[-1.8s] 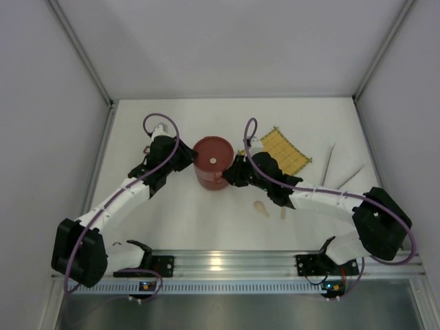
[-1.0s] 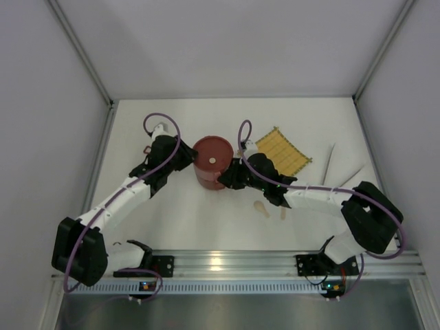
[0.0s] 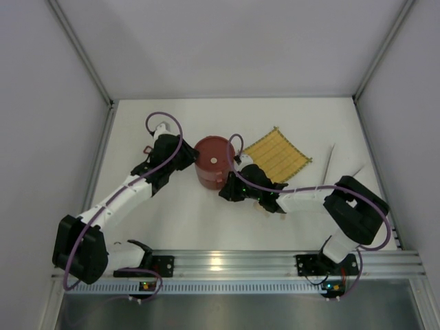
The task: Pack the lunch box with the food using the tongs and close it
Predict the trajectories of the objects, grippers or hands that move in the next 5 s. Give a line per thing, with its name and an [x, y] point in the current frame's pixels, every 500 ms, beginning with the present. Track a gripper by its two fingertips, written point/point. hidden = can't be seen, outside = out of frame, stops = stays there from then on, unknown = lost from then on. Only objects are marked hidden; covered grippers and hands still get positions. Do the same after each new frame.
dark red round lunch box: [214, 162] [215, 162] [215, 157] [214, 155] [216, 158] [216, 158] [216, 158] [226, 159] stops
robot's left gripper: [192, 158]/[198, 154] [192, 158]/[199, 154] [195, 161]/[202, 157] [196, 163]/[203, 159] [197, 163]/[204, 160] [197, 164]/[204, 161] [197, 164]/[204, 161] [207, 164]/[214, 161] [209, 166]/[218, 163] [202, 159]/[216, 155] [196, 129]/[210, 125]
robot's right gripper: [219, 193]/[221, 193] [220, 191]/[222, 191] [225, 184]/[227, 183] [228, 179]/[230, 179] [230, 164]/[234, 164] [219, 143]/[222, 143] [219, 139]/[223, 139] [211, 141]/[215, 140] [216, 141]/[220, 140] [239, 128]/[246, 128] [248, 163]/[257, 163]

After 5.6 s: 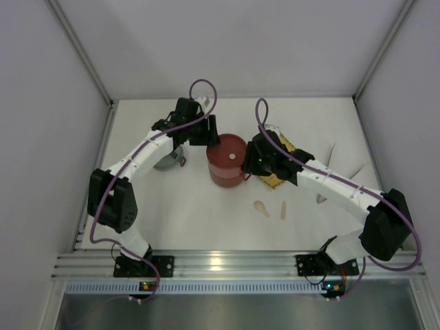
robot's left gripper: [207, 142]/[219, 142] [207, 144]/[219, 144] [206, 144]/[218, 143] [206, 144]/[218, 144] [206, 144]/[218, 144] [206, 144]/[218, 144] [203, 148]/[213, 148] [202, 158]/[210, 157] [189, 156]/[200, 153] [188, 166]/[197, 161] [189, 169]/[197, 164]
robot's right gripper: [243, 167]/[252, 169] [242, 165]/[252, 167] [240, 163]/[250, 166] [237, 156]/[246, 160] [237, 156]/[246, 161] [240, 159]/[247, 163] [241, 158]/[246, 160] [241, 145]/[245, 146] stops

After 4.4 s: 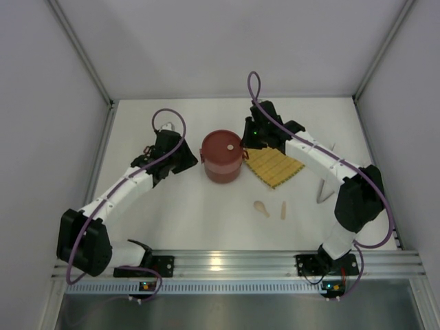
robot's left gripper: [187, 165]/[196, 161] [189, 170]/[197, 165] [191, 162]/[200, 156] [193, 163]/[202, 158] [191, 159]/[200, 154] [188, 159]/[198, 154] [187, 158]/[197, 154] [192, 161]/[202, 158] [191, 158]/[201, 154] [191, 158]/[201, 153] [190, 155]/[201, 150]
robot's right gripper: [242, 145]/[245, 145] [242, 145]/[246, 145] [243, 144]/[248, 144] [243, 145]/[247, 145] [243, 144]/[247, 144] [243, 144]/[248, 144] [243, 144]/[248, 144] [243, 144]/[248, 144] [243, 144]/[248, 144] [247, 139]/[252, 139] [266, 141]/[271, 141]

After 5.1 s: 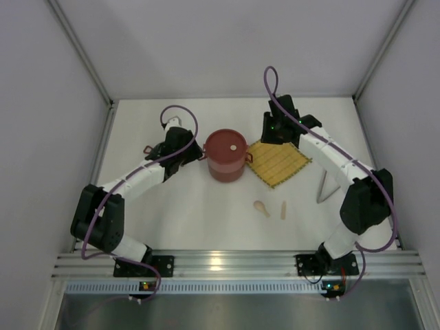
robot's left gripper: [190, 155]/[201, 150] [191, 155]/[201, 151] [192, 153]/[202, 149] [191, 151]/[201, 147] [191, 150]/[202, 146] [191, 151]/[201, 147] [189, 148]/[200, 144] [189, 145]/[200, 140] [192, 150]/[204, 146] stops
robot's right gripper: [262, 140]/[267, 140] [246, 145]/[249, 146] [248, 160]/[252, 160] [241, 171]/[245, 171] [236, 177]/[240, 177] [243, 170]/[247, 170] [241, 183]/[248, 181] [240, 185]/[243, 184] [234, 182]/[237, 182] [236, 183]/[239, 183] [240, 167]/[244, 167]

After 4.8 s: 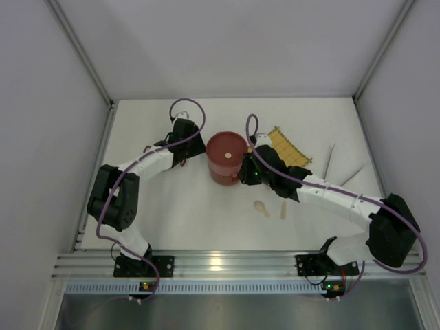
dark red round lunch box: [226, 158] [226, 158] [226, 158] [226, 158] [226, 158] [228, 161] [233, 165] [235, 166] stops
robot's left gripper: [194, 151]/[205, 148] [194, 152]/[205, 148] [194, 152]/[205, 149] [189, 151]/[200, 147] [195, 129]/[206, 125] [213, 135]/[222, 132] [208, 155]/[217, 152] [201, 158]/[211, 155] [203, 161]/[213, 158] [206, 162]/[216, 160] [201, 160]/[212, 157]
robot's right gripper: [238, 174]/[242, 174] [242, 157]/[247, 157] [221, 141]/[226, 140] [225, 147]/[229, 146] [225, 148]/[229, 147] [225, 148]/[229, 147] [228, 145]/[232, 144] [230, 145]/[234, 144] [230, 144]/[234, 144] [230, 144]/[234, 144] [242, 136]/[246, 136]

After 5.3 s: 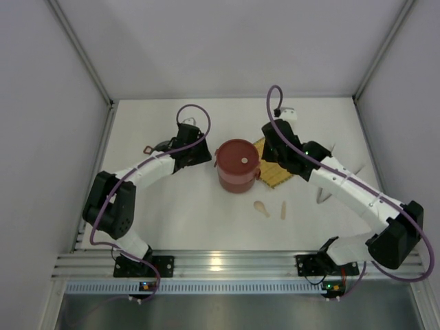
dark red round lunch box: [237, 166] [237, 166] [237, 166] [236, 165] [236, 165] [236, 164] [234, 163] [232, 162] [219, 165] [216, 166] [216, 166]
robot's left gripper: [199, 160]/[210, 157] [200, 160]/[211, 157] [202, 162]/[212, 159] [204, 163]/[214, 160] [205, 170]/[214, 167] [205, 173]/[215, 171] [194, 173]/[205, 170] [186, 170]/[197, 166] [185, 169]/[196, 165] [176, 164]/[188, 160] [170, 159]/[182, 154]
robot's right gripper: [265, 150]/[270, 150] [268, 181]/[270, 182] [264, 176]/[266, 177] [260, 176]/[263, 176] [259, 177]/[262, 178] [259, 176]/[262, 177] [265, 169]/[268, 170] [255, 147]/[258, 148] [238, 153]/[242, 154] [244, 154]/[248, 154] [268, 176]/[273, 176]

